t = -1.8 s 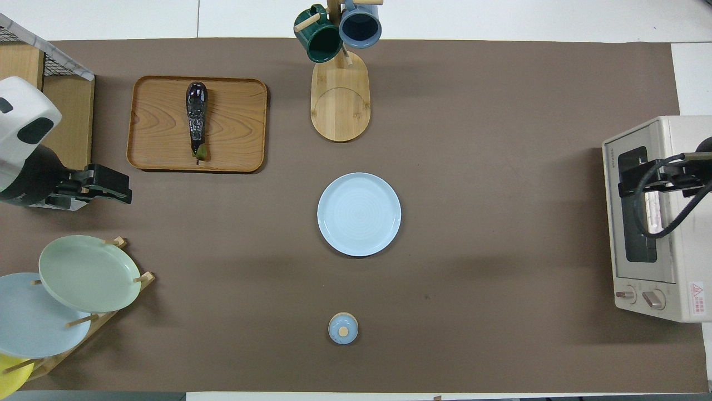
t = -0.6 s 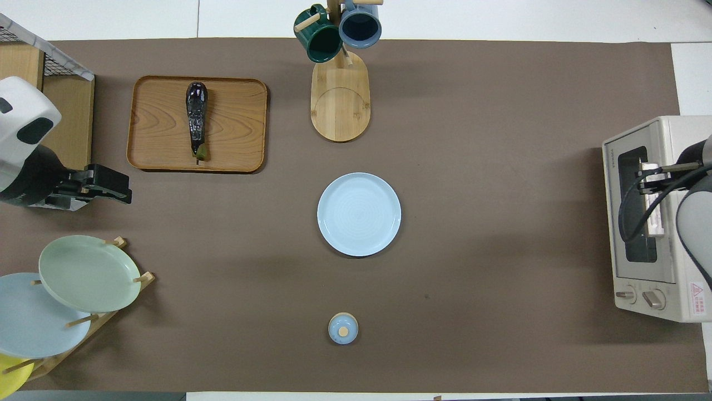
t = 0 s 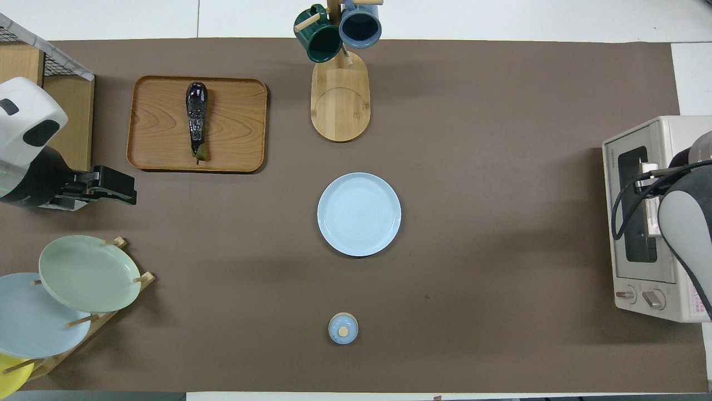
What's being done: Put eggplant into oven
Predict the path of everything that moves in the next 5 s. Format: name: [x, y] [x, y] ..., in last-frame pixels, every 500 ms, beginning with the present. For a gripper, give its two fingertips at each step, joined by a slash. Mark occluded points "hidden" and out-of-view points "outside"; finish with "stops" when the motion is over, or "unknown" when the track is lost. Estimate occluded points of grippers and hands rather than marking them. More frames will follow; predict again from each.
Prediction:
dark purple eggplant: [197, 120] [197, 120] [197, 120] [197, 120] [199, 120] [202, 120] [262, 152] [326, 198] [353, 222] stops
oven door with glass window: [639, 204] [633, 204] [613, 204] [588, 206] [579, 209] stops
robot's left gripper: [136, 179]/[80, 184] [187, 137]/[145, 142] [212, 127]/[176, 126] [216, 128]/[181, 125] [209, 128]/[190, 125] [202, 122]/[191, 122] [262, 157]/[248, 160] [340, 211]/[327, 213] [363, 231]/[350, 232] [368, 224]/[339, 228] [287, 171]/[245, 178]
robot's right gripper: [649, 199]/[649, 199] [636, 199]/[635, 199] [571, 195]/[570, 195] [545, 193]/[545, 193] [531, 196]/[530, 196] [520, 187]/[520, 187] [604, 203]/[575, 203] [670, 190]/[609, 188] [685, 177]/[624, 179] [670, 172]/[609, 176] [671, 172]/[610, 176]

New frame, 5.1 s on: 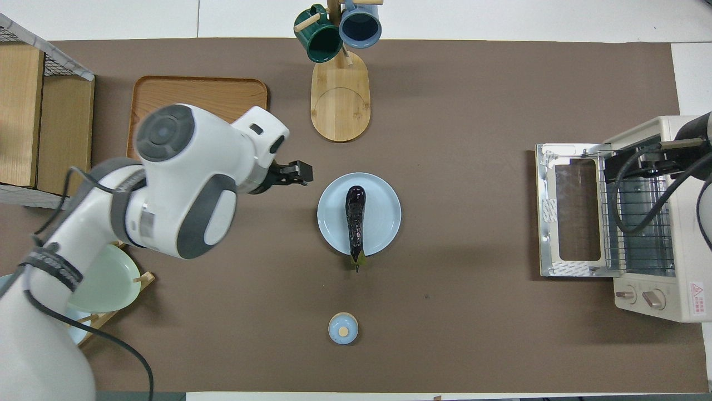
dark purple eggplant: [356, 225] [356, 225] [356, 225] [356, 225] [356, 225] [357, 225] [369, 225] [425, 198] [494, 176] hidden hidden
light blue plate: [359, 214] [359, 214] [359, 214] [359, 214] [359, 214] [359, 216] [371, 217] [421, 193] [519, 178] [612, 187] [619, 190]
robot's left gripper: [264, 163]/[222, 170] [173, 149]/[124, 156] [138, 176]/[84, 181] [128, 194]/[71, 197] [115, 186]/[55, 188] [113, 186]/[54, 189] [109, 185]/[50, 189] stops
robot's right gripper: [671, 172]/[610, 176] [545, 176]/[487, 179] [342, 213]/[297, 212] [333, 209]/[295, 209] [332, 216]/[305, 217] [328, 227]/[315, 228] [334, 223]/[332, 223] [404, 186]/[403, 186] [522, 194]/[521, 194] [583, 200]/[582, 200] [589, 203]/[576, 206]

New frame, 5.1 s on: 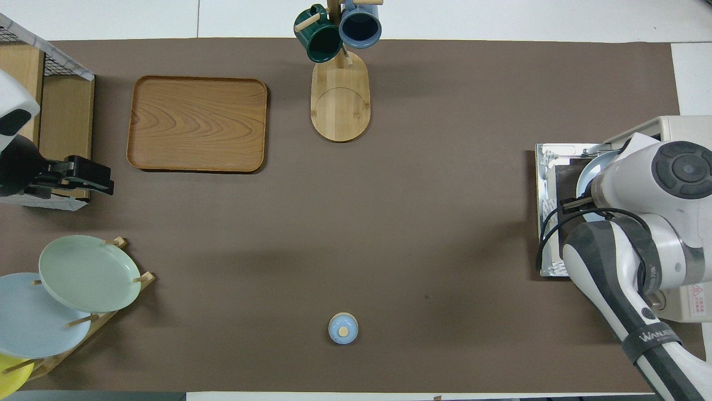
light blue plate: [619, 190] hidden hidden hidden [632, 194] hidden [656, 196] stops
oven door with glass window: [577, 209] [577, 209] [578, 209] [579, 209] [598, 206] [628, 203] [639, 204] stops
robot's right gripper: [590, 203]/[571, 207] [533, 190]/[532, 191] [526, 201]/[525, 201] [531, 205]/[531, 205] [562, 191]/[561, 191] [636, 183]/[635, 183] [668, 169]/[639, 177] [666, 168]/[608, 181] [661, 177]/[600, 188] [663, 179]/[602, 189] [674, 187]/[613, 195]

